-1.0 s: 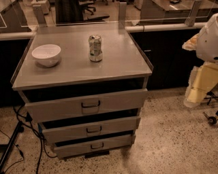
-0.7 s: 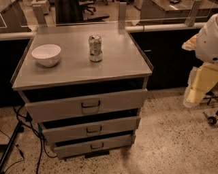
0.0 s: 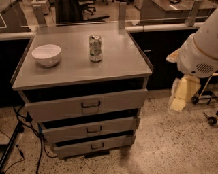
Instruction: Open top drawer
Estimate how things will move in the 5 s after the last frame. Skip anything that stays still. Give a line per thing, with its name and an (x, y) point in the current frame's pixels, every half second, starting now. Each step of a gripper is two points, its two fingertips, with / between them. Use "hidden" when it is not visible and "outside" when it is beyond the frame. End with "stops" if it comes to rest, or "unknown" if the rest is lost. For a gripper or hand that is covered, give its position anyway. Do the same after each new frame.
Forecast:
robot gripper with yellow fingers: (173, 112)/(167, 59) (166, 117)/(160, 68) (164, 121)/(158, 72) (152, 123)/(147, 77) (144, 123)/(140, 82) (140, 123)/(136, 85) (135, 124)/(131, 89) (133, 121)/(130, 88) (131, 118)/(128, 88) (129, 120)/(126, 90) (130, 124)/(127, 92)

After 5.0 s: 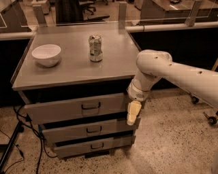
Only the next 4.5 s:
gray top drawer: (87, 102) (87, 107) (87, 109) (87, 109) (87, 109) (87, 109) (87, 111) (88, 115) (88, 119) (89, 127)
robot gripper with yellow fingers: (130, 124)/(127, 92) (141, 137)/(137, 103) (148, 148)/(144, 107) (140, 134)/(136, 97) (134, 130)/(129, 97) (128, 132)/(124, 101) (126, 138)/(122, 107) (129, 141)/(125, 109) (133, 147)/(129, 114) (144, 159)/(140, 122)

